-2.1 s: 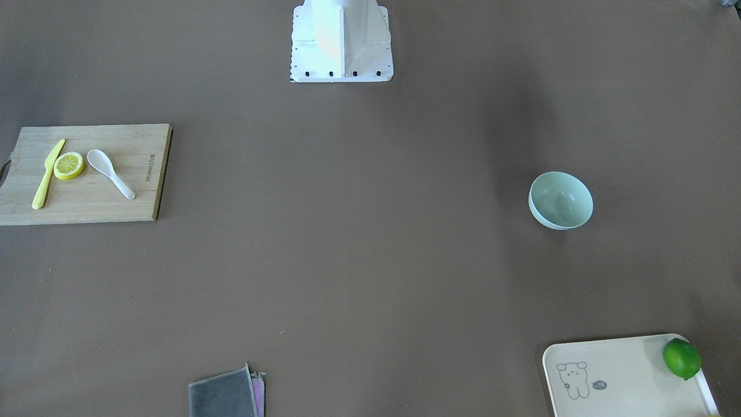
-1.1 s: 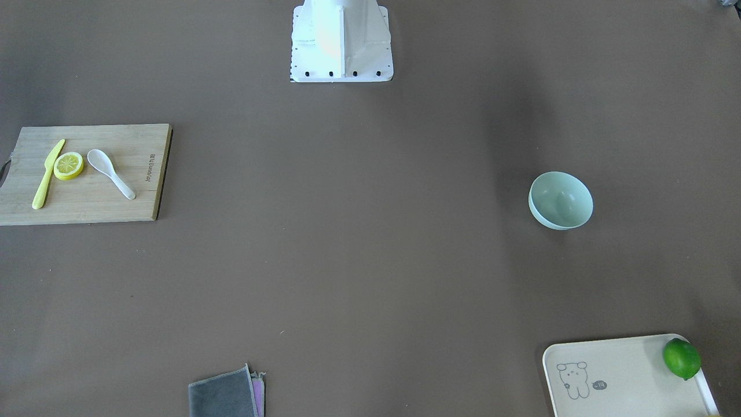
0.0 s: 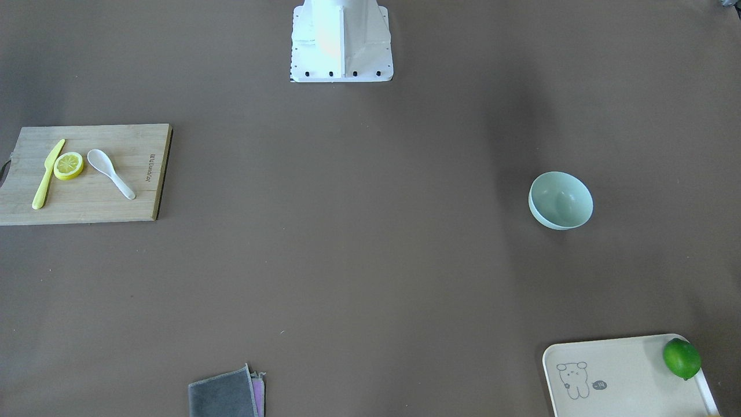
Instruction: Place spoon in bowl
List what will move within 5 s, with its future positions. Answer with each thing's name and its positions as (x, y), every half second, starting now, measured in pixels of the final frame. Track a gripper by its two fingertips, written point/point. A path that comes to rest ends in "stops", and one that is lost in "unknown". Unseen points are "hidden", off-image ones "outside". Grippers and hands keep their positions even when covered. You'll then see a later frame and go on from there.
pale green bowl: (560, 200) (560, 200) (560, 200) (560, 200) (560, 200) (560, 200) (560, 200) (560, 200) (559, 200) (558, 200) (538, 201)
robot's left gripper: outside outside outside outside (728, 189)/(681, 177) (650, 195)/(610, 180) (634, 217)/(595, 202) (624, 222)/(587, 207) (605, 218)/(569, 203) (593, 215)/(561, 201) (570, 209)/(565, 207)
robot's right gripper: outside outside outside outside outside outside outside (39, 143)/outside (67, 145)/(27, 174) (76, 144)/(37, 172) (76, 144)/(37, 173)

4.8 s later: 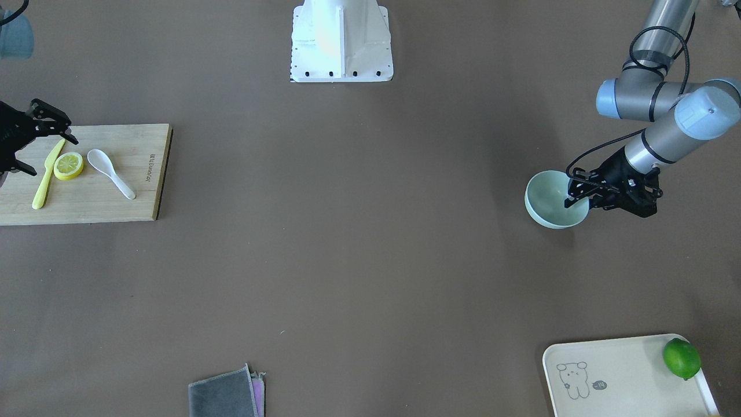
pale green bowl: (557, 199) (509, 203) (457, 201) (401, 189) (344, 177) (335, 177) stops
robot's left gripper: (580, 212)/(564, 204) (544, 210)/(542, 210) (474, 212)/(472, 212) (413, 204)/(411, 204) (368, 184)/(367, 184) (365, 180)/(359, 179) (374, 177)/(338, 170) (377, 180)/(337, 171) (380, 184)/(340, 175) (382, 185)/(342, 176) (408, 200)/(366, 190)
robot's right gripper: (76, 144)/(38, 172) (79, 146)/(40, 174) (94, 152)/(55, 179) (118, 161)/(81, 190) (125, 163)/(88, 192) (131, 166)/(95, 194) (139, 174)/(103, 200) (135, 178)/(102, 201) (131, 183)/(106, 199) (130, 186)/(115, 195) (131, 183)/(124, 188)

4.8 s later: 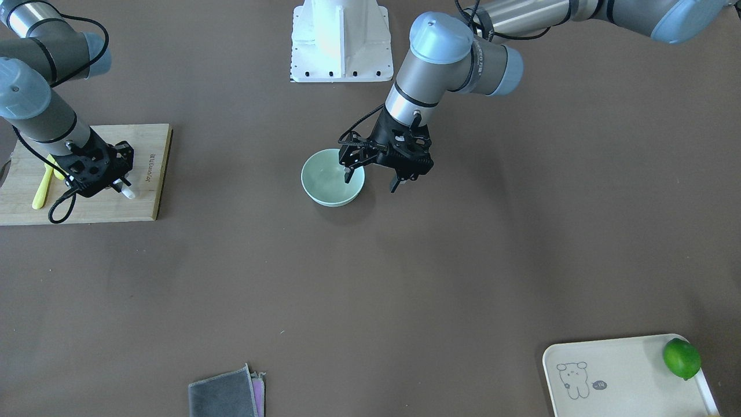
white spoon: (109, 171) (118, 176) (133, 181) (206, 186) (272, 191) (303, 194) (327, 196) (329, 190) stops
robot's left gripper: (390, 191)/(349, 181) (470, 229)/(426, 218) (602, 263)/(554, 257) (678, 252)/(628, 246) outside/(720, 217) outside outside outside outside outside outside
robot's right gripper: (129, 186)/(122, 191) (132, 182)/(124, 187) (151, 194)/(142, 199) (201, 202)/(192, 207) (289, 206)/(279, 207) (333, 216)/(323, 217) (334, 212)/(325, 212) (336, 202)/(327, 202) (342, 197)/(311, 201) (210, 213)/(156, 223) (26, 188)/outside

